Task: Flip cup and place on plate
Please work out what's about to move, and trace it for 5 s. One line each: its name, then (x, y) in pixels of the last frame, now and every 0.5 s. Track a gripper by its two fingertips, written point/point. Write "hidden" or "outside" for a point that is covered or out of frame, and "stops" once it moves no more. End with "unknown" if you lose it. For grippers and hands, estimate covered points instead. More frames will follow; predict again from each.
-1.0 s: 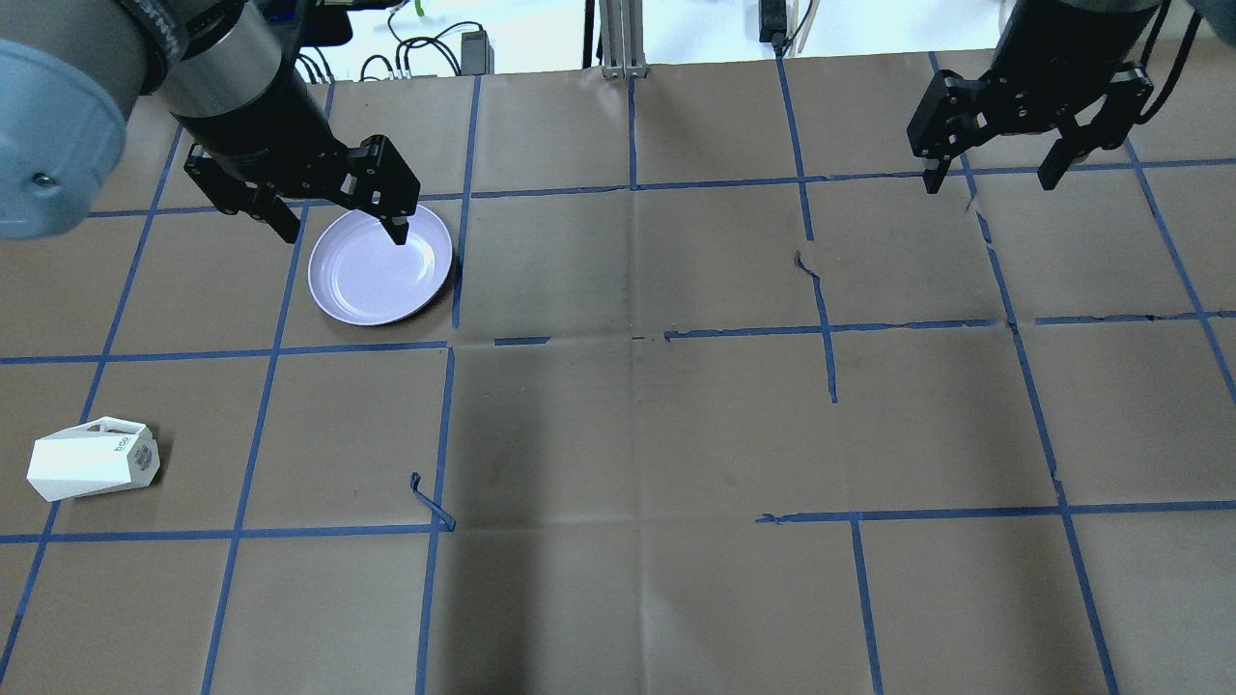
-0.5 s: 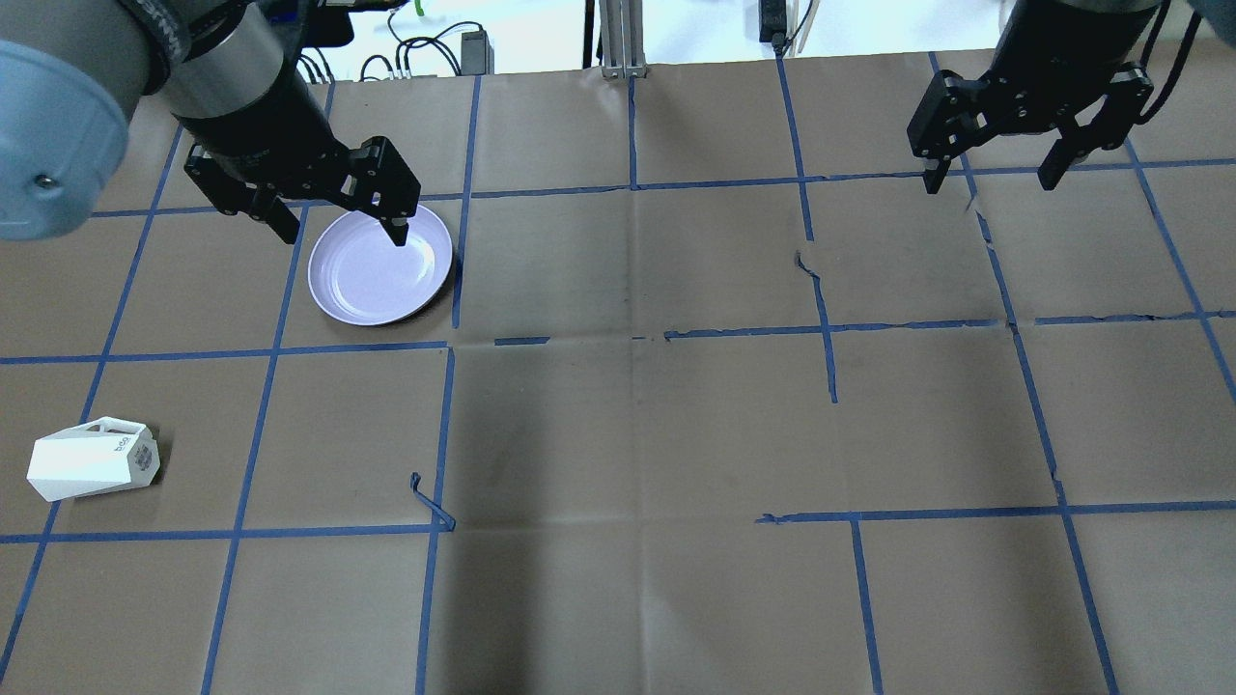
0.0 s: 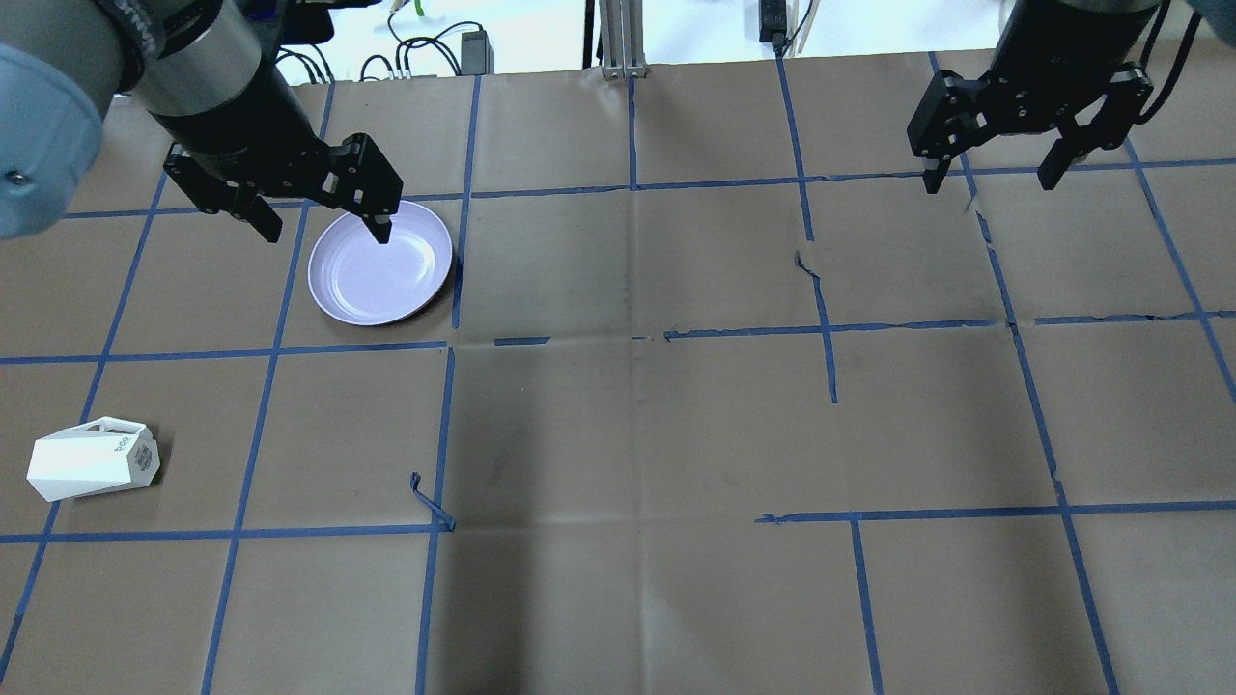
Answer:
white faceted cup: (95, 459) (95, 459) (95, 459) (95, 459) (95, 459) (95, 459) (95, 459) (95, 459) (95, 459) (90, 456) (62, 436)
robot's left gripper: (235, 230)/(335, 228) (54, 249)/(155, 248) outside outside outside outside (47, 453)/(31, 433) (82, 461)/(55, 439) (68, 450)/(44, 432) (73, 444)/(68, 440) (33, 421)/(30, 418)

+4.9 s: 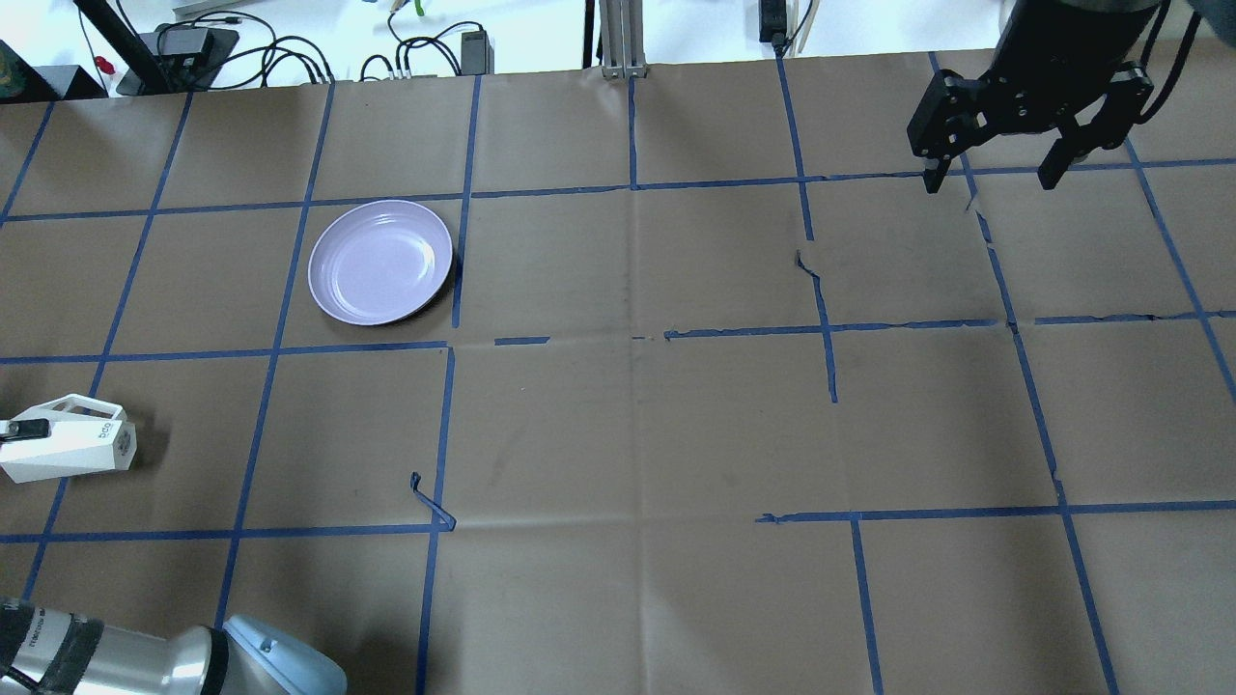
white faceted cup: (70, 440) (30, 415) (31, 321) (169, 226) (267, 192) (336, 197) (351, 215) (361, 234) (368, 248) stops
robot's left gripper: (48, 429)/(45, 426) outside (3, 292)/(4, 288) (169, 185)/(175, 183) (327, 155)/(333, 155) (377, 189)/(383, 190) (388, 224)/(394, 225) (383, 236)/(397, 238) (332, 216)/(387, 224) (308, 220)/(394, 221) (349, 244)/(442, 243)

